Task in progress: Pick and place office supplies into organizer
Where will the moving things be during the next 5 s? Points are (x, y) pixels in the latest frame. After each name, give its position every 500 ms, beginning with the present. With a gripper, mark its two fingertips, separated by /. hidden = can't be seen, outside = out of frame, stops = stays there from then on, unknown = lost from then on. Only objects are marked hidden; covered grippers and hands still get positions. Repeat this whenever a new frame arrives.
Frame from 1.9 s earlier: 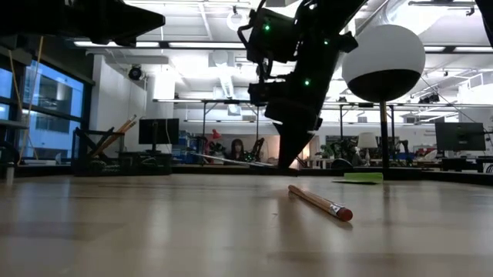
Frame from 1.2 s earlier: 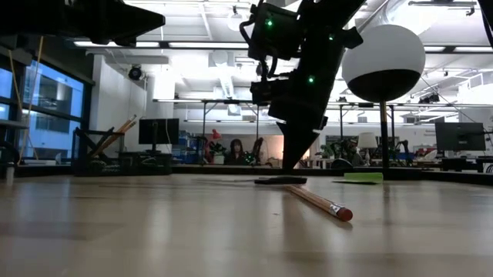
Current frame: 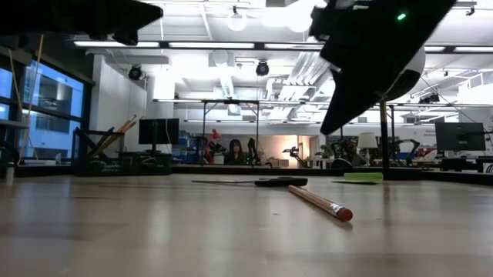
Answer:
black-handled scissors: (253, 182) (253, 182) (253, 182) (253, 182) (253, 182) (253, 182) (252, 181) (245, 171) (220, 110) (192, 62) (163, 52)
robot's left gripper: (161, 12)/(161, 12) (202, 36)/(202, 36) (260, 72)/(258, 72) (288, 122)/(286, 124) (291, 153)/(291, 156) (285, 174)/(283, 178) (283, 181)/(282, 186) (280, 188)/(279, 189) (266, 101)/(266, 101) (220, 40)/(220, 40) (195, 37)/(195, 37)
robot's right gripper: (324, 133)/(327, 131) (337, 99)/(340, 95) (357, 92)/(359, 88) (374, 80)/(377, 78) (367, 64)/(371, 62) outside outside outside (379, 33)/(381, 32) (385, 76)/(387, 76) (333, 57)/(327, 61)

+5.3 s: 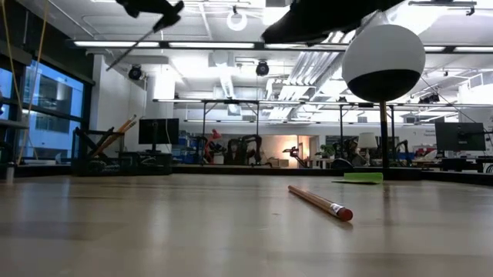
black-handled scissors: (148, 35) (125, 31) (127, 59) (127, 72) (126, 83) (128, 90) (129, 97) (128, 104) (126, 108) (125, 128) (137, 155)
robot's left gripper: (174, 15)/(174, 15) (148, 6)/(148, 6) (148, 37)/(148, 37) (146, 57)/(146, 57) (146, 70)/(146, 70) (147, 70)/(147, 70) (151, 84)/(151, 84) (150, 91)/(150, 91) (148, 97)/(148, 97) (146, 105)/(148, 106) (143, 107)/(148, 110)
robot's right gripper: (269, 33)/(266, 37) (253, 69)/(250, 71) (246, 55)/(243, 58) (251, 64)/(248, 67) (255, 67)/(251, 71) (258, 72)/(254, 76) (267, 69)/(262, 74) (278, 67)/(272, 72) (276, 68)/(271, 73) (279, 66)/(274, 71) (276, 62)/(271, 67)

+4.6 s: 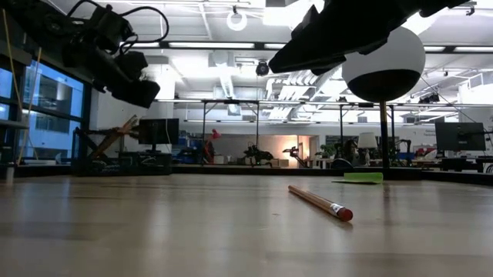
black-handled scissors: (125, 132) (140, 160) (142, 162) (142, 162) (142, 162) (142, 162) (143, 161) (144, 160) (153, 146) (167, 106) (173, 54)
black mesh desk organizer: (121, 155) (122, 155) (122, 155) (122, 155) (122, 155) (122, 155) (122, 155) (123, 155) (125, 154) (132, 154) (132, 154)
robot's left gripper: (145, 105)/(148, 107) (143, 108)/(149, 110) (158, 110)/(162, 111) (173, 92)/(174, 93) (153, 148)/(151, 150) (159, 156)/(157, 158) (156, 165)/(150, 172) (160, 168)/(158, 171) (165, 164)/(165, 164) (206, 100)/(206, 100) (199, 30)/(199, 30)
robot's right gripper: (277, 62)/(272, 68) (276, 62)/(271, 67) (271, 67)/(267, 70) (275, 83)/(271, 85) (284, 96)/(279, 97) (300, 127)/(295, 127) (266, 73)/(262, 72) (256, 78)/(252, 78) (257, 86)/(254, 85) (263, 95)/(259, 94) (269, 102)/(265, 100)

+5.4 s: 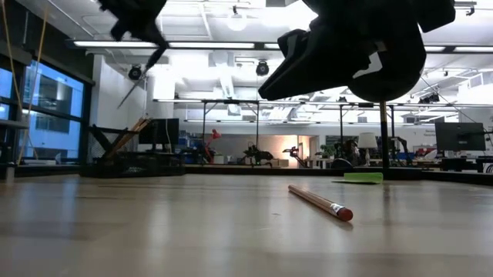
black-handled scissors: (144, 75) (130, 84) (130, 106) (128, 121) (127, 131) stops
green sticky note pad: (360, 178) (360, 178) (360, 178) (360, 178) (360, 178) (360, 178) (360, 178) (358, 178) (356, 178) (347, 171) (315, 140)
robot's left gripper: (167, 46)/(167, 46) (151, 55)/(151, 55) (145, 83)/(146, 83) (139, 96)/(144, 94) (162, 67)/(164, 62) (184, 72)/(183, 71) (217, 70)/(217, 70) (223, 59)/(223, 58) (211, 78)/(211, 78) (201, 77)/(201, 77) (201, 86)/(201, 85)
robot's right gripper: (265, 96)/(261, 95) (265, 95)/(261, 94) (265, 95)/(261, 95) (265, 95)/(261, 95) (269, 104)/(265, 103) (282, 122)/(281, 123) (309, 134)/(311, 133) (353, 124)/(357, 123) (368, 170)/(378, 168) (361, 175)/(367, 174) (333, 155)/(333, 155)

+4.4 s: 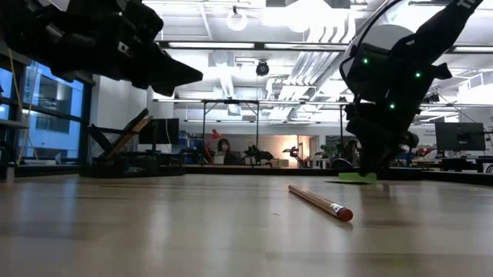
black-handled scissors: (126, 133) (126, 133) (126, 133) (126, 133) (126, 133) (126, 133) (126, 133) (126, 133) (112, 127) (113, 130) (116, 132)
green sticky note pad: (354, 178) (321, 146) (289, 115) (262, 87) (254, 78) (254, 79) (239, 99) (220, 123) (195, 142) (177, 122) (167, 121)
robot's left gripper: (201, 77)/(201, 77) (200, 83)/(200, 83) (215, 73)/(212, 71) (230, 68)/(230, 53) (233, 79)/(234, 64) (240, 76)/(244, 64) (241, 71)/(242, 71) (218, 113)/(218, 113) (186, 132)/(186, 132) (178, 100)/(178, 100) (177, 102)/(177, 102)
robot's right gripper: (362, 176)/(370, 175) (344, 163)/(344, 163) (298, 95)/(298, 95) (280, 75)/(280, 75) (273, 62)/(273, 62) (273, 67)/(273, 67) (272, 68)/(272, 68) (314, 77)/(315, 75) (326, 71)/(328, 68) (337, 94)/(339, 92) (330, 93)/(332, 91)

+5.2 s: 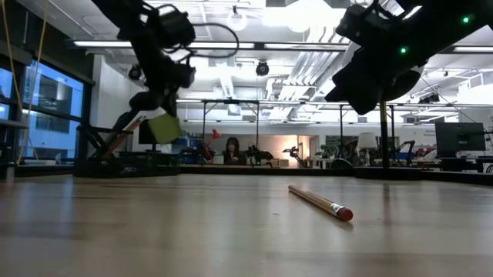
green sticky note pad: (165, 129) (149, 145) (149, 158) (150, 158) (149, 158) (150, 159) (153, 162) (155, 166) stops
robot's left gripper: (174, 115)/(174, 115) (160, 134)/(160, 134) (162, 144)/(155, 146) (165, 136)/(157, 140) (168, 136)/(168, 136) (148, 132)/(148, 132) (146, 149)/(145, 149) (156, 149)/(156, 149) (166, 143)/(166, 143) (177, 139)/(177, 139) (191, 126)/(190, 126)
robot's right gripper: (327, 97)/(328, 96) (326, 102)/(326, 101) (325, 101)/(326, 101) (325, 101)/(325, 101) (325, 102)/(325, 101) (325, 102)/(325, 101) (323, 102)/(324, 101) (323, 103)/(324, 102) (323, 103)/(324, 102) (324, 105)/(324, 104) (329, 125)/(329, 124)

